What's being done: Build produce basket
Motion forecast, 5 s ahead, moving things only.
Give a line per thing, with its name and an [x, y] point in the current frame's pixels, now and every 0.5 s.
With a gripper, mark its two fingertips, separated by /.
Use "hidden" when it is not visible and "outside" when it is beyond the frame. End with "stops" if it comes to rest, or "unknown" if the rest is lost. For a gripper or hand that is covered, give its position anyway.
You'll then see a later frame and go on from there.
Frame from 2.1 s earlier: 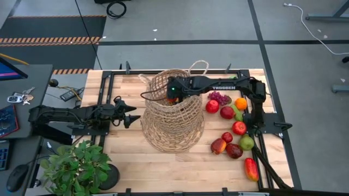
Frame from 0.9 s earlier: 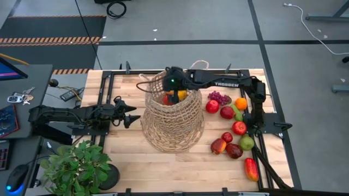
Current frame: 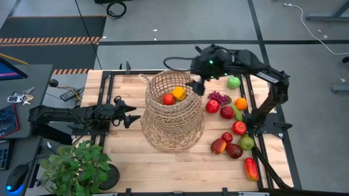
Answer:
large red-yellow apple: [218, 146] [218, 146] [218, 146] [218, 146] [218, 146] [215, 141] [210, 135] [206, 129] [200, 104] [195, 79] [194, 68]
robot's right gripper: [186, 86]/[190, 72] [202, 113]/[202, 99] [212, 128]/[213, 116] [221, 148]/[213, 135] [222, 151]/[213, 139] [222, 152]/[214, 140] [221, 147]/[214, 136] [208, 137]/[204, 124] [192, 109]/[191, 96] [197, 78]/[192, 71] [197, 69]/[191, 62]

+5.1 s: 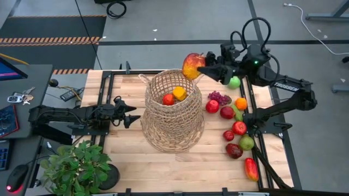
large red-yellow apple: [194, 66] [192, 64] [186, 66] [176, 71] [167, 76] [164, 82] [166, 88] [167, 90] [170, 93] [172, 95] [173, 96]
yellow bell pepper: [179, 94] [179, 94] [179, 94] [179, 94] [179, 94] [179, 94] hidden [182, 95] [184, 97] [186, 99] [186, 100]
robot's right gripper: [197, 66]/[192, 59] [194, 57]/[193, 53] [190, 67]/[195, 60] [181, 78]/[183, 62] [166, 82]/[164, 71] [166, 88]/[163, 77] [169, 95]/[165, 83] [167, 96]/[166, 83] [168, 97]/[168, 83] [167, 67]/[175, 51] [187, 88]/[191, 74]

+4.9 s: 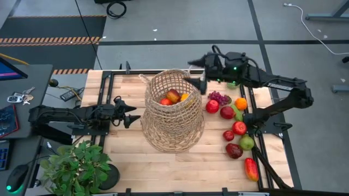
small red apple: [228, 136] [228, 136] [228, 136] hidden hidden hidden hidden [219, 137] [204, 128] [193, 109] [191, 87]
robot's right gripper: [183, 80]/[187, 65] [203, 106]/[208, 94] [216, 126]/[221, 115] [223, 135]/[230, 125] [224, 138]/[228, 126] [226, 140]/[229, 128] [225, 140]/[227, 130] [221, 142]/[224, 133] [203, 137]/[206, 129] [183, 102]/[181, 94] [195, 77]/[187, 73]

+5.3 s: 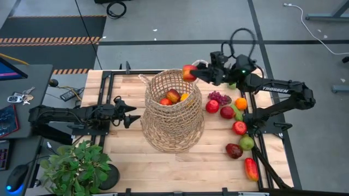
small red apple: [190, 73] [183, 74] [176, 75] [174, 70] [174, 62] [174, 53] [172, 75] [161, 82] [164, 88] [163, 93] [162, 97]
robot's right gripper: [189, 71]/[185, 68] [184, 66]/[184, 65] [171, 75]/[173, 70] [168, 77]/[170, 67] [165, 63]/[171, 49] [168, 58]/[176, 46] [167, 80]/[171, 70] [157, 86]/[160, 77] [161, 94]/[163, 85] [162, 99]/[163, 88] [165, 84]/[168, 71]

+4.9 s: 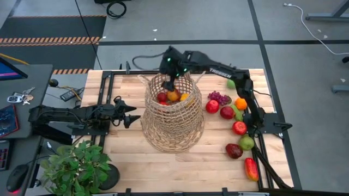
red pomegranate: [212, 107] [212, 107] [212, 107] [212, 107] [212, 108] [212, 108] [210, 107] [203, 100] [196, 72] [192, 58] [181, 67]
robot's right gripper: [162, 86]/[165, 74] [185, 93]/[185, 79] [211, 112]/[211, 100] [212, 113]/[211, 101] [212, 113]/[212, 101] [212, 115]/[211, 103] [213, 114]/[212, 103] [204, 107]/[198, 97] [202, 73]/[193, 60] [196, 60]/[193, 47] [184, 68]/[182, 57]

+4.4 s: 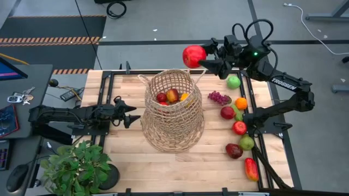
red pomegranate: [194, 57] [183, 65] [172, 72] [164, 74] [161, 74] [161, 72] [165, 75] [169, 79] [171, 80] [168, 88] [168, 93]
robot's right gripper: [197, 60]/[193, 48] [188, 65]/[186, 54] [171, 82]/[172, 68] [165, 83]/[162, 68] [161, 82]/[160, 66] [159, 73]/[164, 70] [161, 71]/[165, 71] [169, 87]/[174, 75] [169, 82]/[172, 67] [165, 87]/[166, 73] [168, 97]/[169, 84]

